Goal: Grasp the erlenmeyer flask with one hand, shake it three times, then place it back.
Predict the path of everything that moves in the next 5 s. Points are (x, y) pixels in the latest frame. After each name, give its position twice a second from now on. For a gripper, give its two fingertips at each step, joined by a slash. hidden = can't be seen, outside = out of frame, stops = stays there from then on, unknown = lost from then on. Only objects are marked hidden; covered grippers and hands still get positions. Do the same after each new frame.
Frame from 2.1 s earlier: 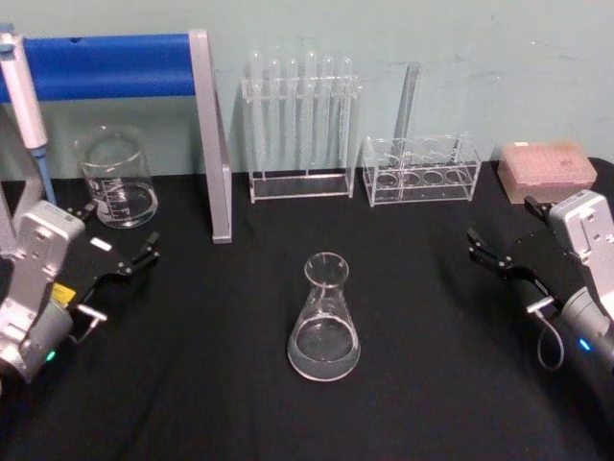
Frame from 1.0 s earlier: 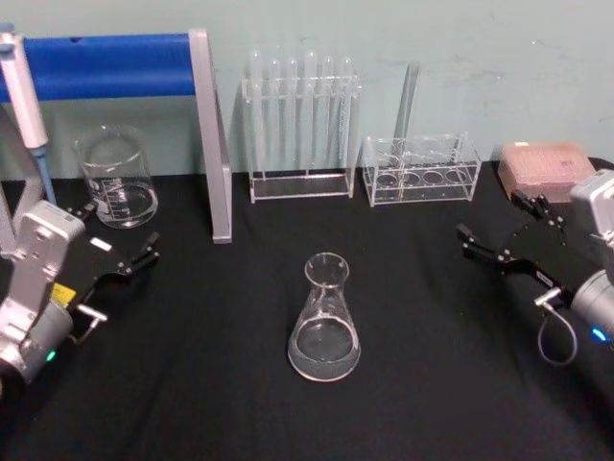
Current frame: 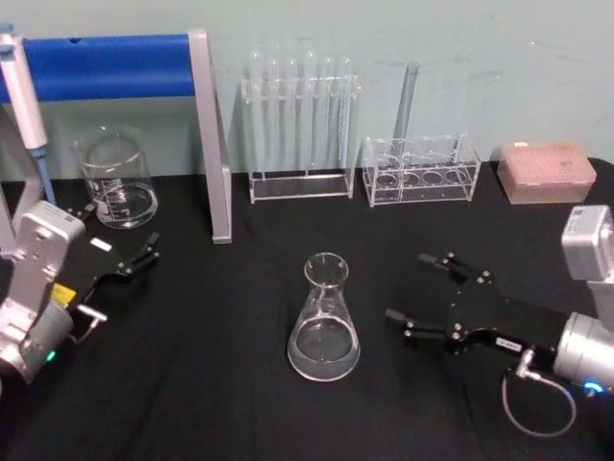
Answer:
glass erlenmeyer flask: (324, 323) (324, 323) (324, 323) (324, 323) (324, 323) (324, 323) (324, 323) (327, 318) (327, 318) (327, 287) (370, 226)
robot's right gripper: (393, 315)/(425, 263) (348, 330)/(374, 275) (325, 315)/(351, 263) (313, 303)/(340, 254) (312, 300)/(339, 252) (313, 300)/(340, 252) (315, 293)/(336, 256) (319, 285)/(332, 263) (319, 285)/(332, 263) (322, 256)/(337, 234) (373, 187)/(397, 171)

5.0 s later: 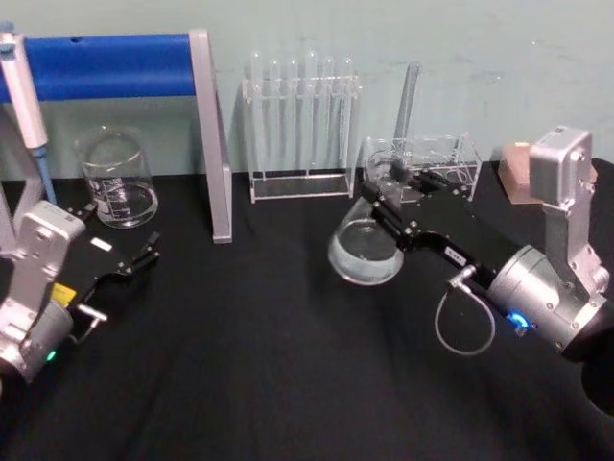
glass erlenmeyer flask: (370, 226) (419, 223) (380, 224) (362, 219) (386, 212) (424, 205) (400, 210) (333, 228) (390, 218) (433, 217) (405, 226)
robot's right gripper: (373, 187)/(397, 171) (436, 184)/(464, 176) (395, 183)/(422, 174) (278, 199)/(302, 183) (307, 189)/(332, 174) (442, 165)/(472, 158) (396, 170)/(424, 160) (306, 197)/(330, 180) (372, 183)/(398, 169) (468, 179)/(498, 170) (399, 184)/(426, 173)

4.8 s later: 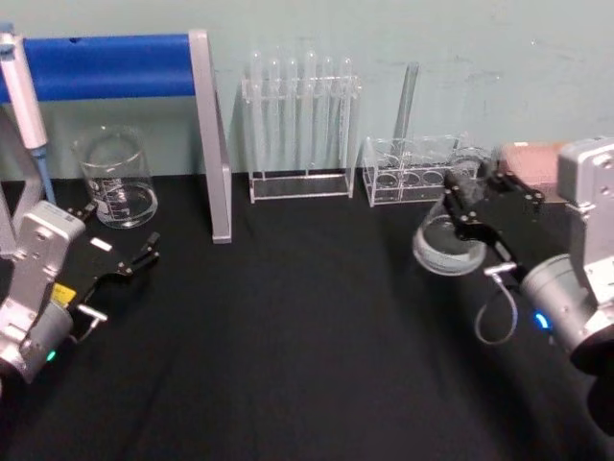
glass erlenmeyer flask: (456, 217) (328, 238) (345, 234) (412, 228) (445, 227) (345, 246) (332, 251) (329, 267) (328, 289) (330, 303) (330, 306)
robot's right gripper: (456, 179)/(485, 170) (324, 201)/(349, 186) (338, 199)/(362, 184) (460, 185)/(489, 177) (453, 186)/(481, 176) (341, 209)/(365, 194) (326, 215)/(348, 197) (324, 230)/(345, 211) (322, 254)/(340, 233) (324, 273)/(340, 251) (325, 275)/(340, 253)

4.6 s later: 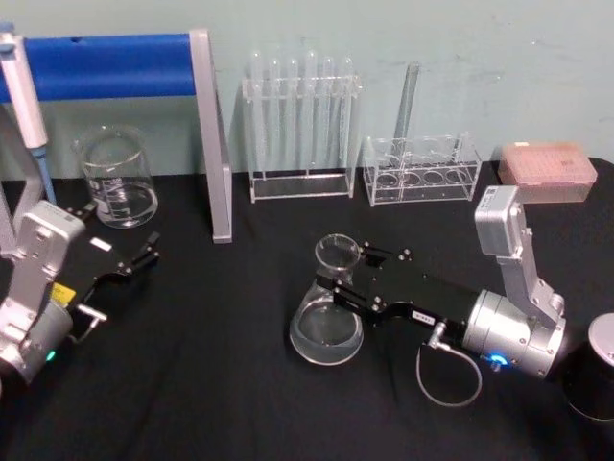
robot's right gripper: (325, 273)/(340, 252) (325, 275)/(340, 253) (323, 274)/(338, 253) (323, 276)/(338, 254) (324, 279)/(339, 258) (325, 280)/(340, 259) (325, 279)/(340, 259) (325, 280)/(340, 259) (318, 289)/(346, 251) stops

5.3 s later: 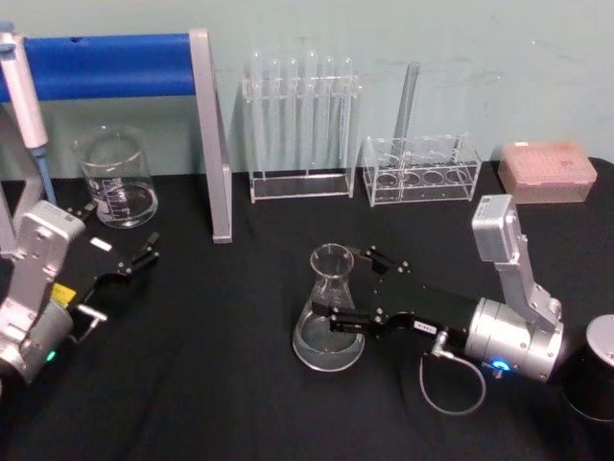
robot's right gripper: (318, 302)/(348, 255) (355, 307)/(385, 258) (421, 254)/(464, 219) (420, 230)/(469, 209) (397, 247)/(443, 226) stops

